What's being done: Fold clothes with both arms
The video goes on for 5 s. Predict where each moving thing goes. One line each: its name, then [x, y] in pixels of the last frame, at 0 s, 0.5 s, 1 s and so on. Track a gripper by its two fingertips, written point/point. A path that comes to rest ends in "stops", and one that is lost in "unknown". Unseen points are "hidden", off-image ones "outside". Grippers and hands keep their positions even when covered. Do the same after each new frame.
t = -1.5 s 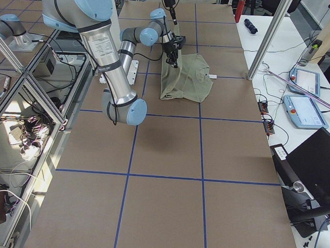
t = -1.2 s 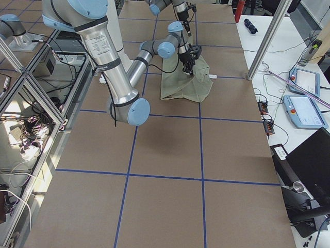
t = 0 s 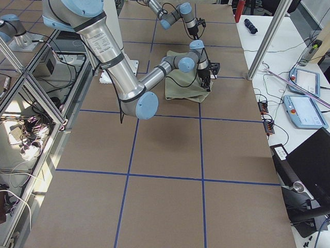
olive green shirt: [188, 76] [188, 76] [188, 76] [187, 76] [187, 76] [187, 77] [187, 77] [187, 77] [188, 75] [191, 68] [195, 64]
robot's left gripper: [199, 47]/[199, 48] [201, 47]/[201, 47] [202, 48]/[202, 48] [202, 45]/[202, 49] [194, 42]/[193, 46] [179, 48]/[179, 51] [173, 53]/[173, 55] [172, 54]/[173, 56] [172, 54]/[172, 54] [184, 44]/[184, 44] [212, 41]/[212, 41]

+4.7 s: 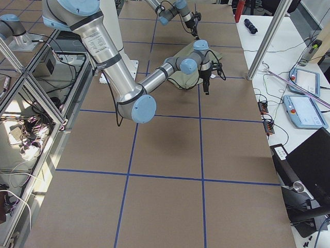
olive green shirt: [193, 65] [198, 63] [202, 62] [207, 61] [207, 60] [207, 60] [207, 60] [206, 61] [198, 70] [194, 74] [192, 75]
robot's left gripper: [197, 40]/[197, 40] [221, 41]/[221, 41] [225, 36]/[224, 40] [220, 33]/[218, 39] stops
robot's right gripper: [208, 86]/[207, 95] [208, 84]/[207, 93] [206, 79]/[205, 88] [207, 68]/[205, 75] [204, 70]/[203, 76] [203, 73]/[202, 78] [203, 75]/[203, 76] [200, 74]/[200, 74] [185, 82]/[185, 82] [175, 88]/[175, 89] [172, 80]/[172, 86]

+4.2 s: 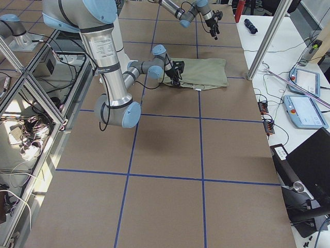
olive green shirt: [195, 73] [193, 75] [192, 76] [191, 76] [191, 76] [191, 76] [191, 76] [190, 76] stops
robot's left gripper: [218, 35]/[216, 40] [218, 35]/[216, 41] [218, 35]/[216, 41] [218, 36]/[216, 41] [217, 37]/[215, 43] [216, 38]/[214, 43] [215, 38]/[213, 43] [214, 39]/[212, 44] [214, 39]/[212, 44] [214, 39]/[212, 44] [208, 41]/[207, 44]
robot's right gripper: [180, 85]/[180, 85] [175, 86]/[174, 90] [170, 76]/[170, 84] [160, 78]/[162, 85] [156, 80]/[158, 86] [158, 83]/[159, 84] [159, 83]/[159, 83] [159, 84]/[159, 84] [151, 87]/[151, 87] [157, 78]/[154, 86] [164, 68]/[162, 79]

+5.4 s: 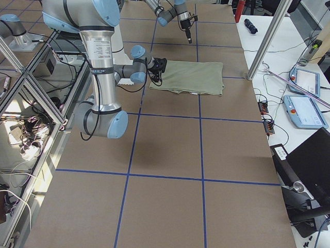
robot's left gripper: [186, 43]/[186, 44] [168, 49]/[170, 49] [163, 57]/[166, 57] [160, 59]/[163, 59] [158, 60]/[161, 61] [158, 62]/[161, 62] stops
robot's right gripper: [164, 71]/[161, 82] [166, 73]/[162, 85] [166, 74]/[162, 85] [166, 74]/[162, 86] [166, 74]/[162, 86] [166, 74]/[162, 86] [167, 74]/[162, 86] [165, 72]/[159, 81] [163, 77]/[156, 86] stops

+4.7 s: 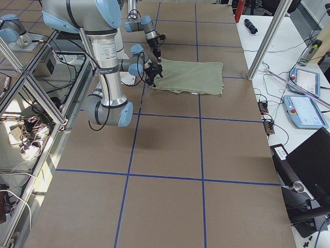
olive green shirt: [188, 77] [189, 76] [189, 75] [187, 74] [181, 74] [175, 73] [174, 74] [175, 74] stops
robot's left gripper: [160, 63]/[160, 63] [160, 63]/[160, 63] [160, 62]/[160, 62] [154, 44]/[154, 44] [150, 36]/[150, 36] [164, 50]/[164, 50] [176, 50]/[177, 50] [184, 54]/[184, 54] [186, 55]/[186, 55] [188, 49]/[188, 53] [188, 48]/[188, 53]
robot's right gripper: [162, 78]/[156, 86] [161, 79]/[157, 84] [160, 79]/[160, 80] [156, 66]/[156, 66] [153, 59]/[152, 60] [166, 67]/[166, 67] [174, 73]/[174, 73] [181, 73]/[180, 73] [186, 78]/[185, 80] [188, 69]/[184, 77] [174, 70]/[172, 78]

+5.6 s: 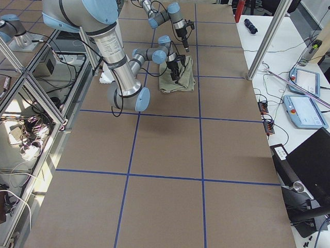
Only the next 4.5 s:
robot's left gripper: [188, 48]/[188, 52] [188, 48]/[188, 52] [188, 48]/[188, 53] [187, 48]/[188, 53] [187, 50]/[187, 54] [187, 50]/[187, 54] [187, 50]/[187, 55] [187, 52]/[187, 57] [188, 56]/[189, 61] [188, 59]/[188, 64]
robot's right gripper: [181, 78]/[180, 84] [202, 86]/[202, 92] [202, 77]/[202, 85] [195, 74]/[192, 81] [194, 77]/[192, 82] [194, 80]/[194, 81] [198, 82]/[198, 82] [201, 79]/[200, 83] [204, 71]/[203, 79] [204, 72]/[204, 80]

